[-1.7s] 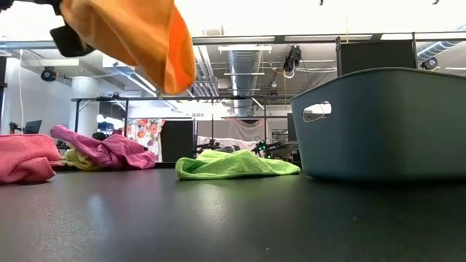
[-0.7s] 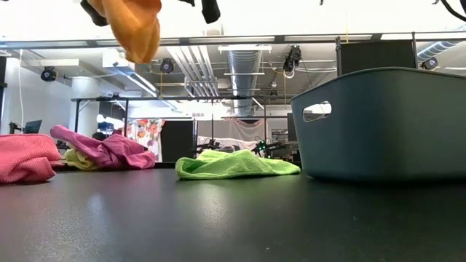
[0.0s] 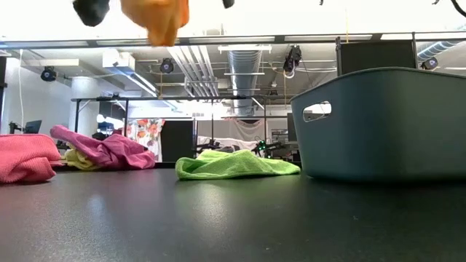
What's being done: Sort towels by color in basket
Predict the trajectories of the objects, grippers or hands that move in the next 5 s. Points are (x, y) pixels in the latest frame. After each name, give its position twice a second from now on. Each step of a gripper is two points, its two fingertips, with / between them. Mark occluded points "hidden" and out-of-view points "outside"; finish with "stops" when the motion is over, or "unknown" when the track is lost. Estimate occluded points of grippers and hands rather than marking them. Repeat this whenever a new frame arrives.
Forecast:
orange towel: (157, 10) hidden hidden hidden (284, 12) (356, 38) (346, 39) (341, 36) (340, 33) (338, 30) (360, 60)
left gripper: (134, 4)/(135, 0) (115, 16)/(115, 0) (127, 21)/(130, 1) (133, 9)/(131, 0) (102, 13)/(98, 4) (94, 37)/(88, 13) outside outside outside (101, 49)/(105, 35) (102, 82)/(109, 71)
right gripper: outside outside outside outside outside (342, 18)/(348, 19) (334, 19)/(339, 21) (331, 13)/(336, 15) (329, 8)/(335, 10) (328, 4)/(333, 5) (344, 40)/(350, 41)

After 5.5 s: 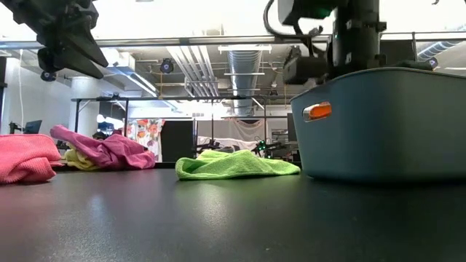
left gripper: (103, 77)/(108, 65) (103, 77)/(107, 65) (105, 77)/(110, 66) (105, 77)/(109, 66) (114, 68)/(119, 54) (142, 72)/(149, 57) (166, 92)/(176, 79) (149, 107)/(164, 94) (151, 107)/(165, 95) stops
right gripper: (348, 120)/(354, 120) (336, 68)/(367, 74) (322, 86)/(349, 86) (325, 116)/(356, 117) (325, 80)/(350, 84) (320, 47)/(346, 59) (319, 37)/(339, 50) stops

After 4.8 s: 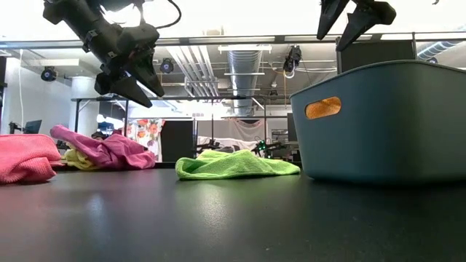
green towel: (233, 166) (233, 166) (233, 166) (233, 166) (232, 166) (231, 166) (232, 124) (242, 73) (254, 41) (267, 9) hidden
left gripper: (151, 106)/(164, 95) (156, 105)/(167, 92) (173, 119)/(189, 103) (191, 140)/(209, 124) (200, 157)/(221, 150) (210, 161)/(222, 159) (219, 112)/(223, 110) outside outside outside outside
right gripper: (320, 39)/(338, 51) (318, 39)/(339, 52) (298, 19)/(316, 39) (315, 16)/(332, 33) (324, 17)/(341, 31) (329, 18)/(345, 31) (317, 12)/(329, 24) outside outside outside outside

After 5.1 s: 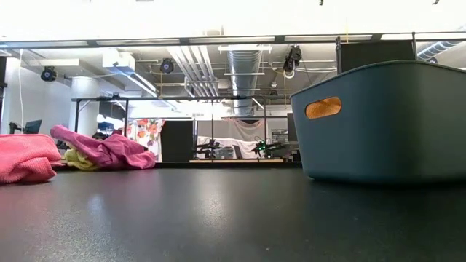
left gripper: outside (175, 7)/(173, 0) outside outside outside outside outside (164, 9)/(160, 0) (175, 15)/(169, 0) (177, 17)/(170, 0) (164, 1)/(160, 0)
right gripper: outside outside outside outside outside (312, 28)/(336, 42) (320, 62)/(342, 64) (341, 111)/(364, 112) (354, 142)/(374, 142) (361, 147)/(366, 147) (333, 103)/(338, 103)

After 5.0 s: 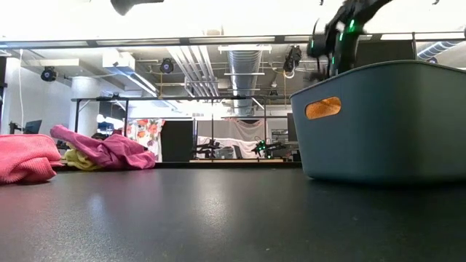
left gripper: (164, 1)/(160, 0) outside outside outside outside (131, 33)/(126, 16) (128, 38)/(124, 20) (119, 36)/(113, 17) (89, 68)/(87, 49) (45, 100)/(48, 91) (10, 133)/(17, 131)

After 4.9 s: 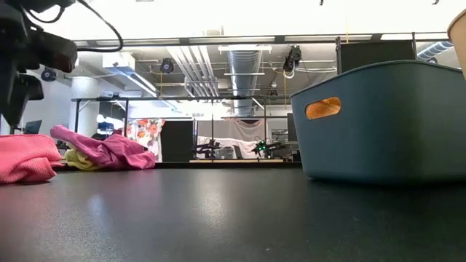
coral pink towel: (25, 159) (30, 156) (52, 135) (119, 59) (182, 8) (215, 4) (243, 2) hidden hidden hidden hidden
left gripper: (10, 127)/(17, 124) (17, 145)/(26, 141) (61, 104)/(68, 101) outside outside outside outside outside outside (114, 82)/(125, 75) (108, 100)/(121, 96)

